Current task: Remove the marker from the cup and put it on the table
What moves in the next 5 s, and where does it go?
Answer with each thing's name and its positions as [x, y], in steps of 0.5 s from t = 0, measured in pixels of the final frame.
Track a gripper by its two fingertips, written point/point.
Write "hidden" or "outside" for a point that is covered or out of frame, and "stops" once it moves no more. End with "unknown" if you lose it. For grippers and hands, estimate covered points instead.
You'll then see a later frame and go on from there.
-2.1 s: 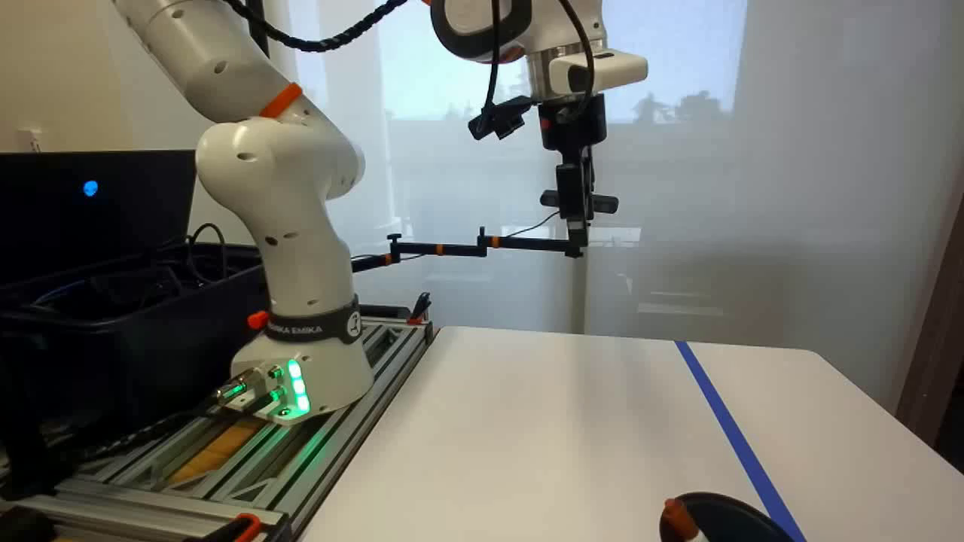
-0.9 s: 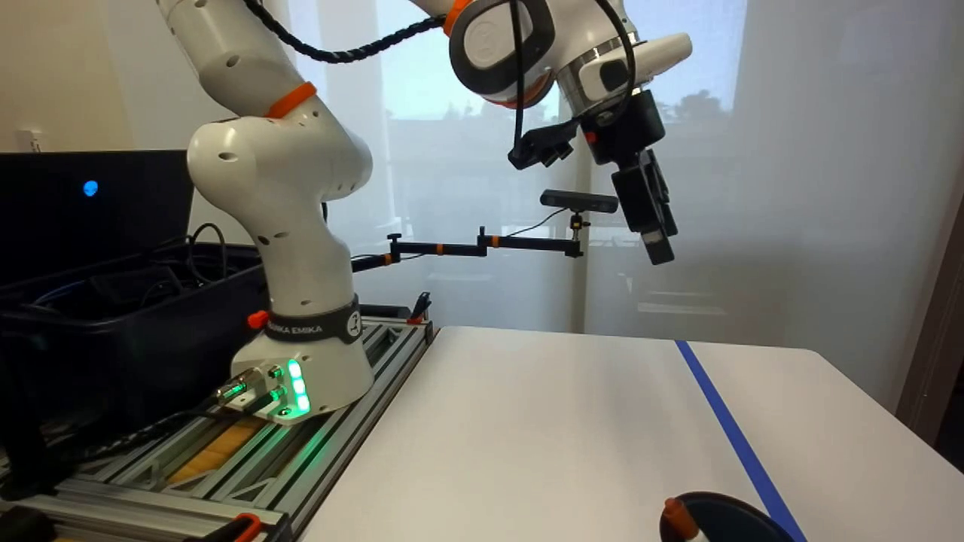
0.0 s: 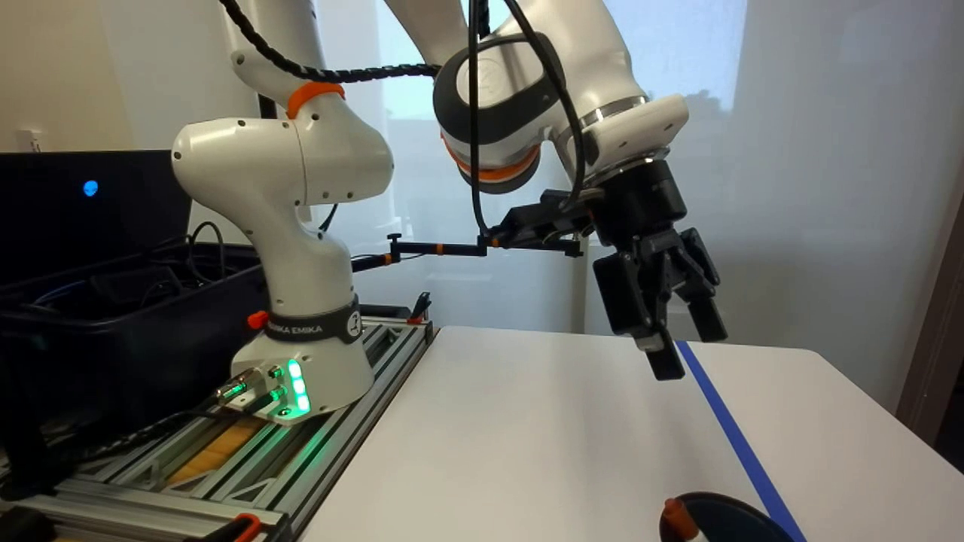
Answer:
gripper: [675, 378]/[712, 343] [641, 418]/[695, 381] [623, 443]/[681, 402] [631, 454]/[687, 410] [634, 454]/[689, 409] [631, 457]/[686, 412] [629, 473]/[688, 426] [630, 494]/[692, 444] [628, 527]/[694, 474] outside/[697, 494] outside/[705, 508]

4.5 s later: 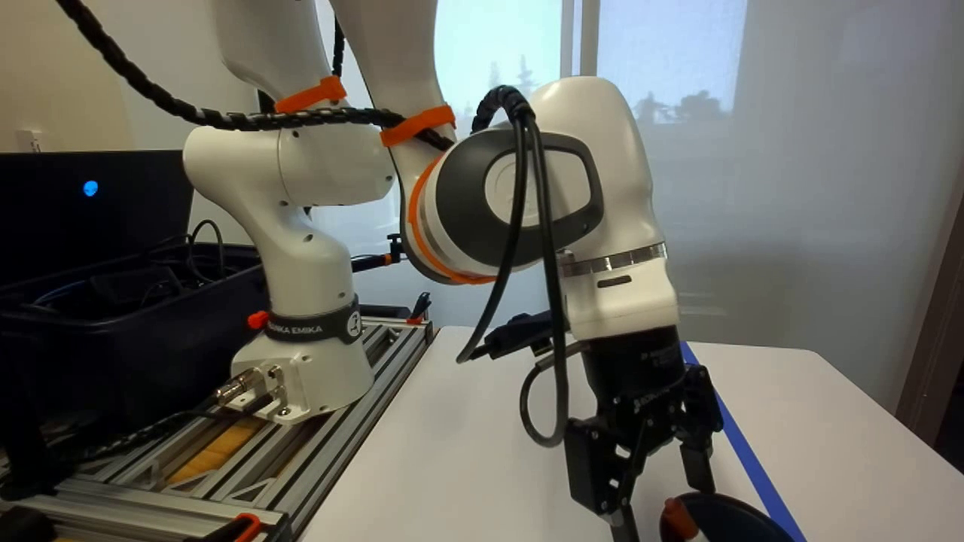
brown Expo marker: [685, 525] [690, 525] [694, 525] [701, 525] [708, 525] [712, 525] [715, 525] [718, 525] [722, 528] [730, 507] [739, 468]
dark blue cup: [728, 522] [731, 522] [735, 522] [741, 522] [748, 522] [751, 522] [754, 522] [755, 522] [756, 522] [760, 522] [764, 521]
gripper: outside/[697, 494] outside/[704, 506] outside/[717, 516] outside/[720, 519] outside/[721, 518] outside/[721, 513] outside/[722, 511] [696, 537]/[724, 507] [708, 528]/[720, 516] [719, 515]/[730, 502] [717, 446]/[726, 433]

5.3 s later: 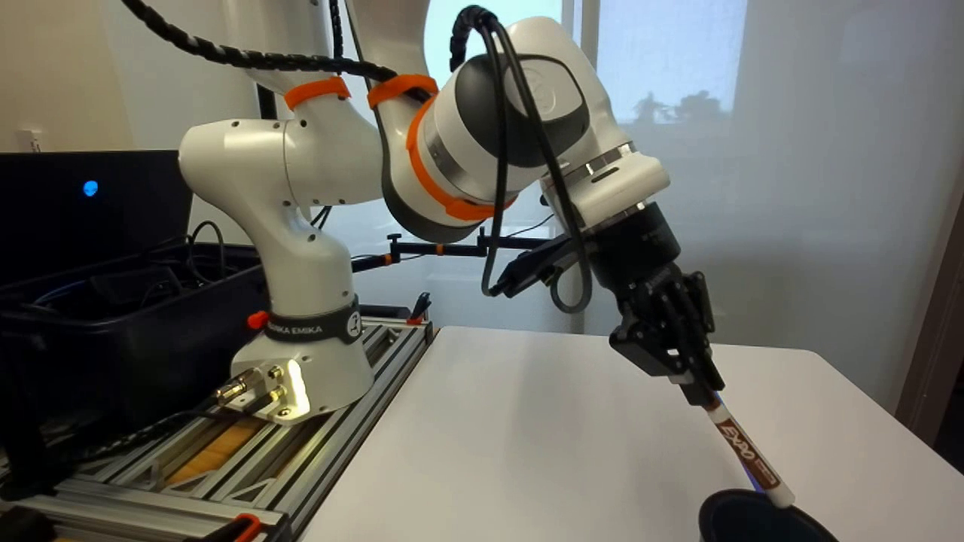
brown Expo marker: [744, 447] [720, 443] [696, 438] [683, 480] [673, 513] [667, 524] [646, 530] stops
gripper: [702, 404]/[710, 393] [695, 368]/[700, 357] [663, 403]/[670, 392] [636, 442]/[643, 430] [633, 484]/[640, 471] [633, 504]/[640, 490] [629, 513]/[647, 474] [658, 493]/[680, 430] [647, 470]/[665, 423] [631, 423]/[637, 391] [629, 401]/[633, 372]

